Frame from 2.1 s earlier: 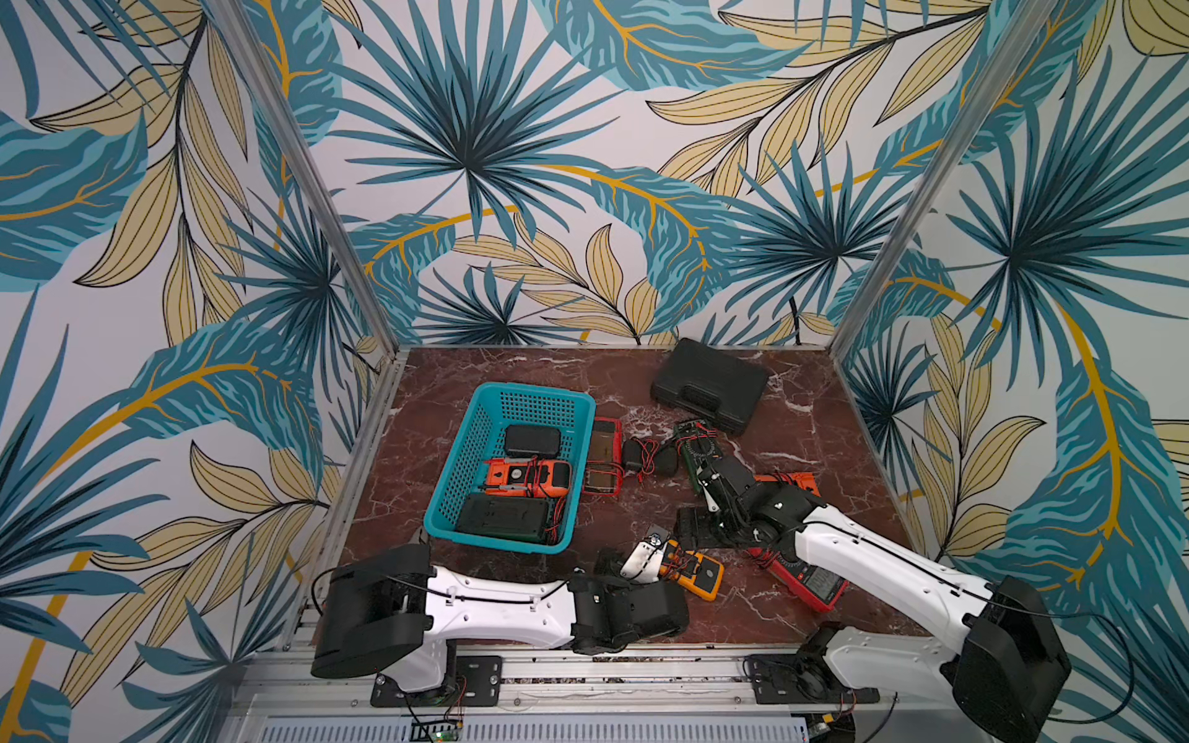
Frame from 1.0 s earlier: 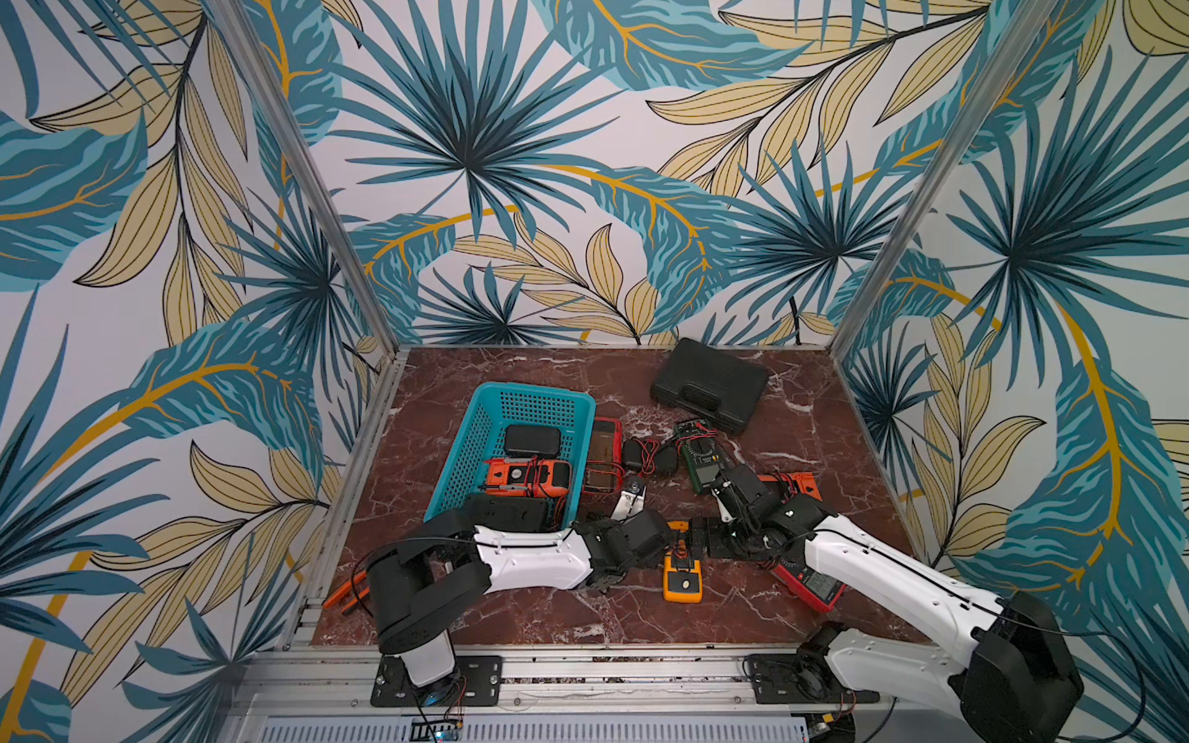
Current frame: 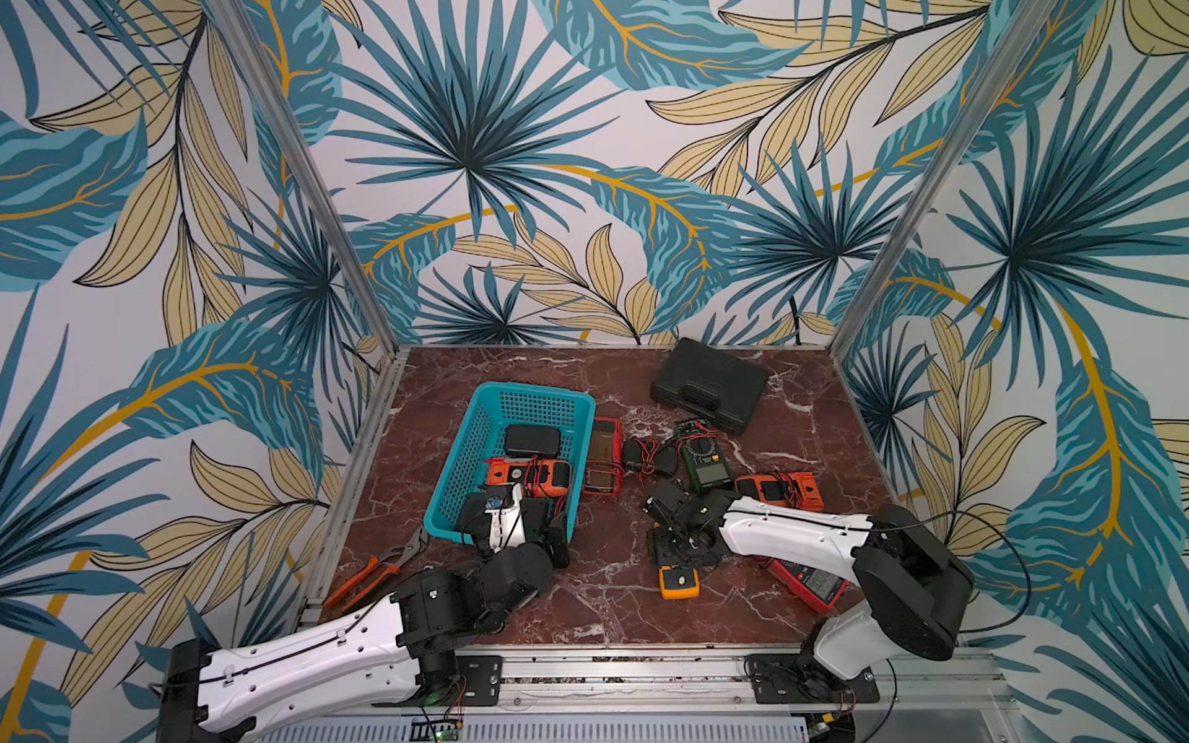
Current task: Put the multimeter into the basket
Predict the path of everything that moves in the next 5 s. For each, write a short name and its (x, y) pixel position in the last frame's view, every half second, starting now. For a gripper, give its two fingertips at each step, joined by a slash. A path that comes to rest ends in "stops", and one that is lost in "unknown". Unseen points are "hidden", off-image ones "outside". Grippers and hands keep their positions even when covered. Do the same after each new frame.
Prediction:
yellow multimeter: (676, 559) (661, 515) (614, 464) (562, 467) (532, 493) (513, 513) (508, 522) stops
left gripper: (563, 552)/(552, 511) (548, 547)/(540, 506) (517, 541)/(504, 499) (467, 542)/(452, 494) (423, 553)/(409, 500) (398, 559)/(383, 503) (399, 559)/(384, 503) (401, 559)/(386, 503) (439, 543)/(425, 492) (502, 516)/(489, 472) (600, 472)/(598, 442)
right gripper: (654, 548)/(695, 557) (644, 517)/(680, 511) (600, 476)/(633, 461) (550, 479)/(580, 460) (523, 507)/(550, 484) (505, 528)/(528, 501) (501, 538)/(518, 508) (497, 544)/(515, 507) (548, 509)/(563, 498) (641, 453)/(645, 489) (739, 459)/(741, 498)

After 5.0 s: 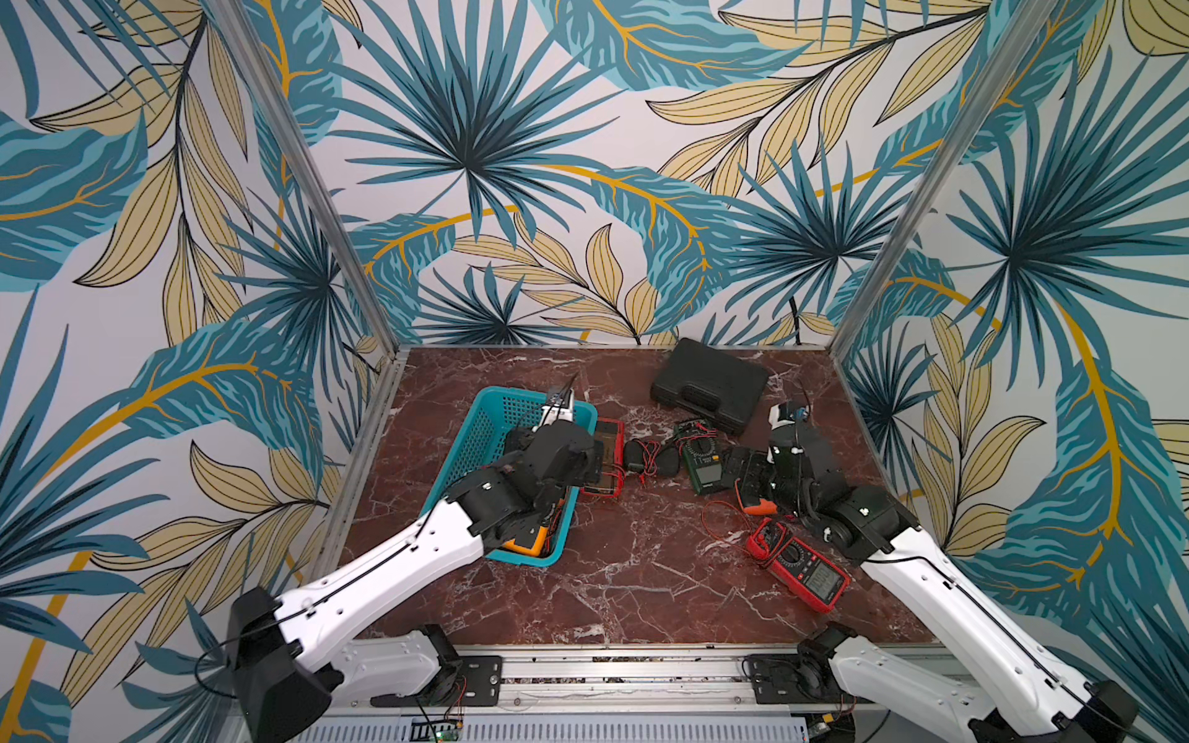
red multimeter: (797, 565) (797, 565) (786, 562) (774, 559) (765, 557) (765, 555) (765, 556) (765, 557) (765, 557) (739, 541) (668, 460)
left gripper: (600, 472)/(598, 442) (660, 505)/(676, 457) (666, 511)/(682, 466) (673, 516)/(687, 474) (679, 526)/(695, 488) (695, 555)/(716, 520) (750, 577)/(744, 535) (757, 587)/(746, 541) (759, 587)/(748, 541) (733, 571)/(720, 529) (675, 489)/(648, 467)
right gripper: (739, 459)/(741, 498) (803, 472)/(786, 500) (776, 484)/(772, 515) (749, 497)/(758, 530) (744, 491)/(755, 525) (816, 428)/(796, 455) (853, 425)/(831, 455) (856, 425)/(834, 455) (856, 425)/(834, 455) (853, 424)/(831, 454) (834, 428)/(820, 455)

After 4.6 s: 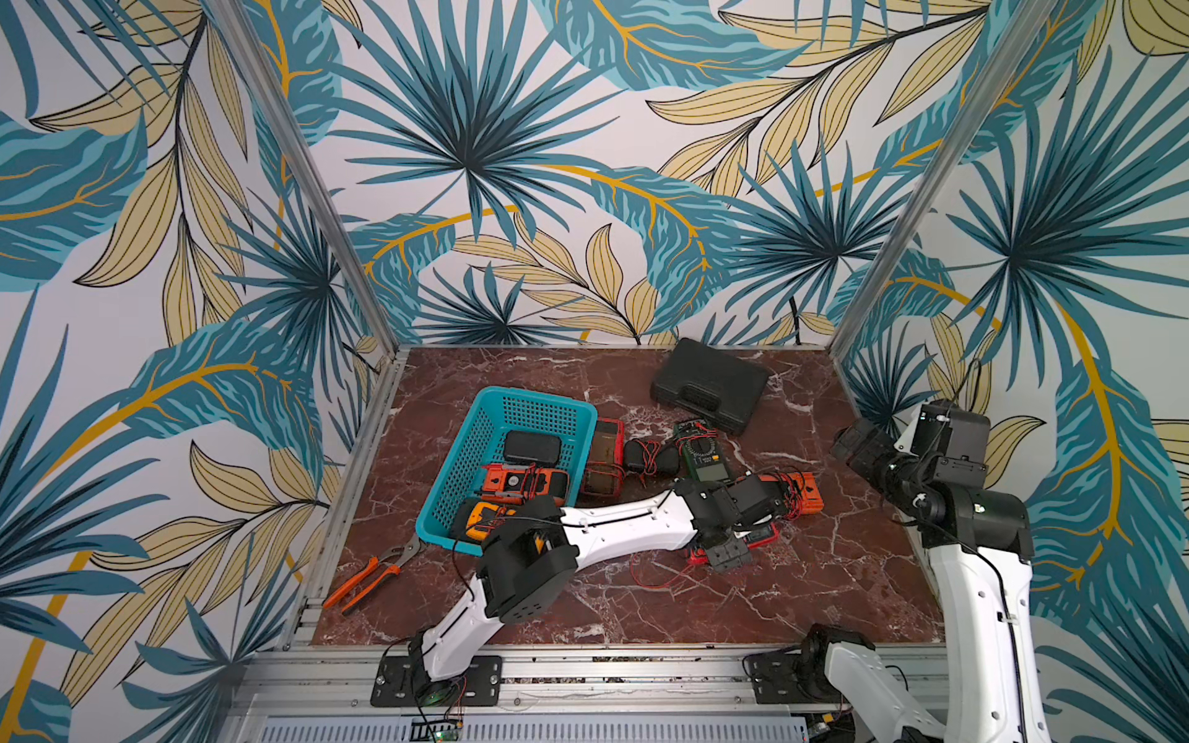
red multimeter: (732, 537) (652, 440) (587, 394) (544, 421) (501, 448) (502, 461) (515, 476) (519, 484) stops
left gripper: (726, 567)/(713, 526) (663, 470)/(632, 453) (609, 419)/(571, 420) (571, 435)/(539, 450) (533, 452)/(508, 479) (529, 455)/(511, 489) (534, 463)/(521, 503) (535, 467)/(524, 512) (535, 462)/(523, 508) (551, 447)/(535, 490) (600, 443)/(588, 478)
right gripper: (853, 424)/(830, 453) (829, 429)/(818, 456) (811, 434)/(807, 459) (799, 438)/(799, 463) (786, 441)/(791, 467) (777, 443)/(786, 468) (769, 445)/(782, 470) (767, 446)/(780, 472) (767, 446)/(780, 472) (762, 451)/(777, 475) (779, 429)/(779, 455)

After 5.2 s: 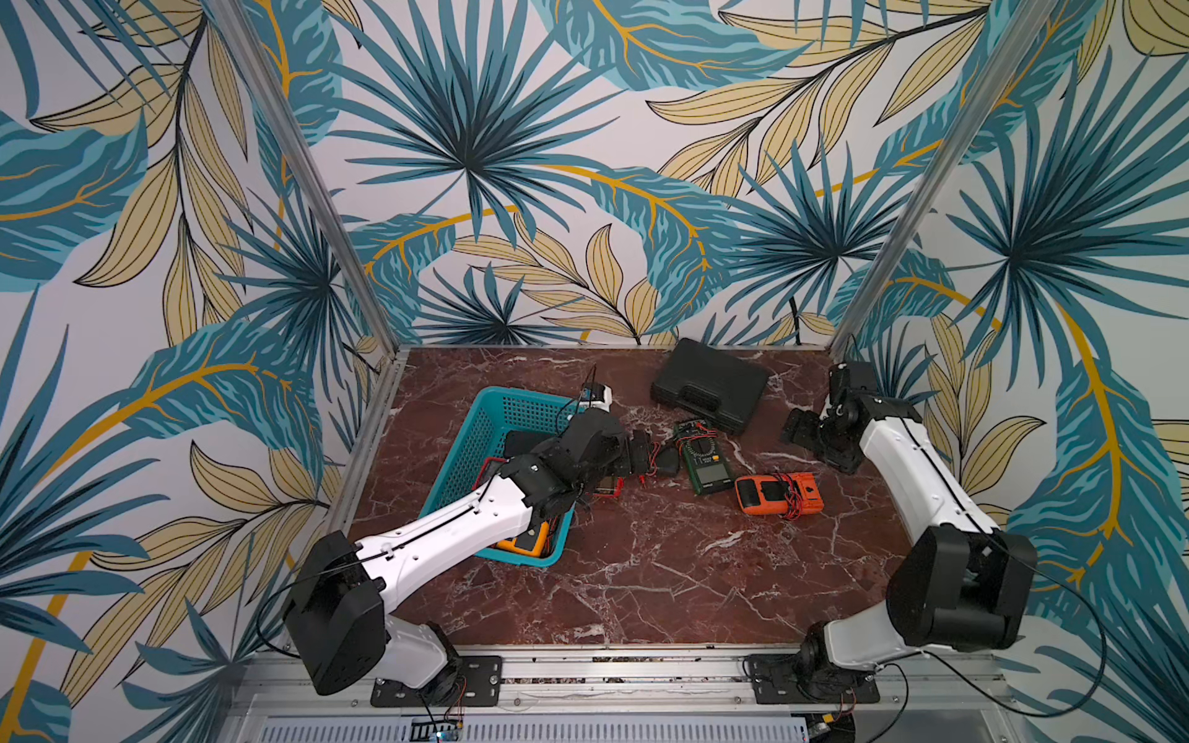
orange multimeter with wrapped leads: (778, 492) (778, 492) (763, 498) (738, 507) (732, 513) (730, 513) (731, 514) (733, 513) (713, 486) (678, 442) (665, 425)
left gripper: (626, 446)/(617, 477) (657, 447)/(649, 483) (683, 461)/(673, 499) (728, 489)/(708, 524) (708, 498)/(713, 539) (708, 498)/(717, 539) (709, 499)/(718, 540) (709, 499)/(718, 538) (695, 482)/(694, 515) (672, 457)/(656, 479) (667, 444)/(650, 464)
right gripper: (793, 412)/(782, 440) (795, 428)/(782, 456) (786, 439)/(774, 468) (767, 450)/(758, 477) (760, 448)/(756, 477) (754, 446)/(756, 476) (750, 444)/(753, 474) (754, 437)/(751, 467) (763, 428)/(762, 458) (771, 420)/(780, 450) (711, 425)/(723, 457)

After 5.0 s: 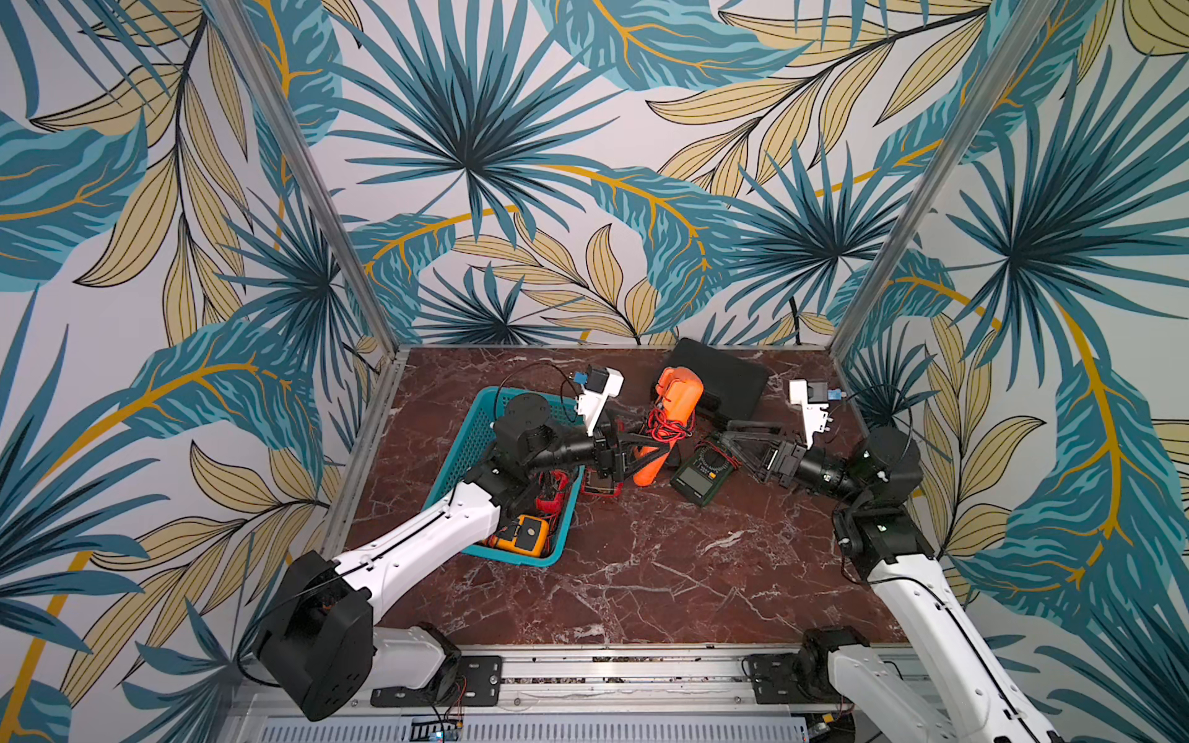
orange multimeter with wrapped leads: (665, 425) (665, 429) (651, 423) (637, 416) (611, 406) (555, 376) (537, 411) (534, 435) stops
left gripper: (667, 444)/(650, 464) (669, 446)/(652, 464) (658, 438)/(642, 457) (647, 430)/(631, 449) (624, 418)/(610, 438) (558, 394)/(537, 402) (522, 409)/(516, 434) (519, 421)/(515, 453) (522, 425)/(517, 459) (526, 422)/(520, 457) (548, 450)/(536, 482)
right gripper: (711, 425)/(723, 457) (678, 437)/(686, 463) (666, 430)/(675, 456) (653, 424)/(665, 450) (648, 418)/(659, 445) (697, 421)/(700, 453) (743, 425)/(742, 461) (759, 427)/(757, 466) (753, 426)/(749, 464) (736, 433)/(732, 463) (700, 440)/(723, 466)

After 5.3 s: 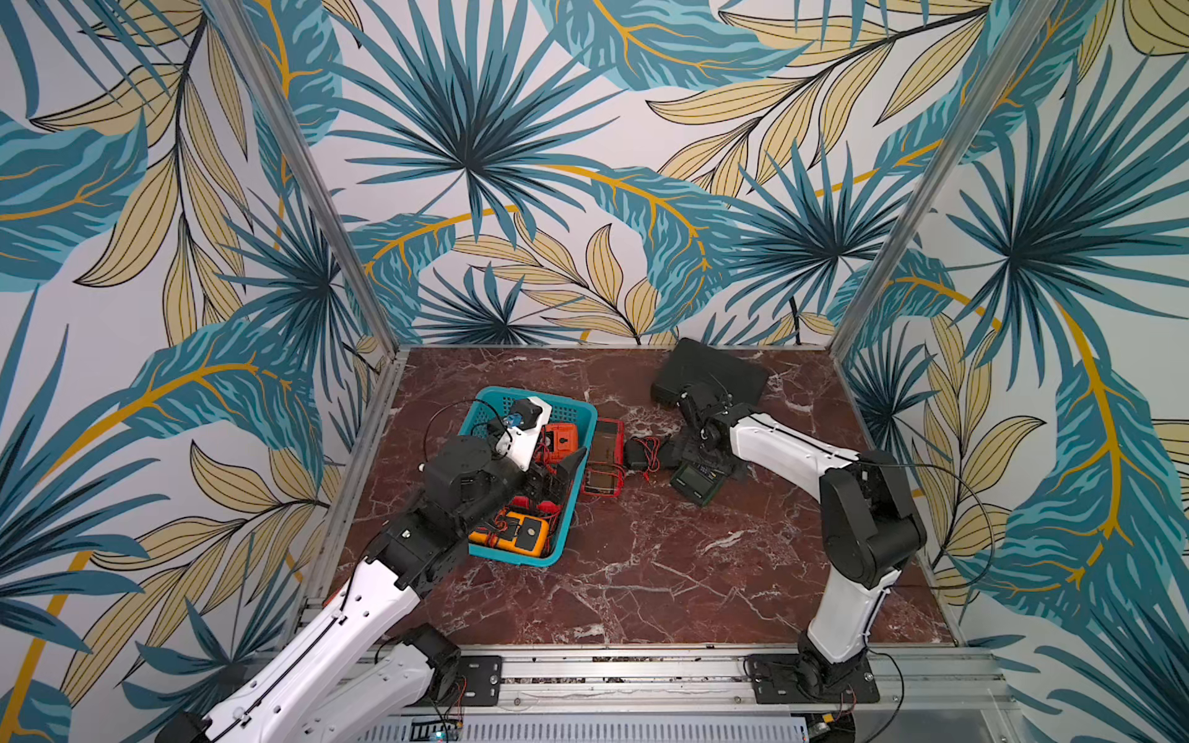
dark green multimeter: (704, 474) (704, 474) (704, 474) (706, 475) (707, 467) (672, 433) (569, 435) (504, 477) (498, 509) stops
left gripper: (563, 468)/(546, 500) (563, 470)/(546, 504) (563, 466)/(548, 503) (561, 451)/(550, 493) (551, 455)/(540, 498) (514, 457)/(508, 505) (438, 455)/(452, 508) (391, 468)/(416, 524) stops
right gripper: (676, 446)/(717, 468) (676, 450)/(719, 471) (678, 455)/(722, 474) (683, 460)/(727, 476) (685, 455)/(729, 466) (652, 432)/(694, 430) (558, 453)/(590, 429) (499, 498)/(520, 468) (496, 530)/(513, 496) stops

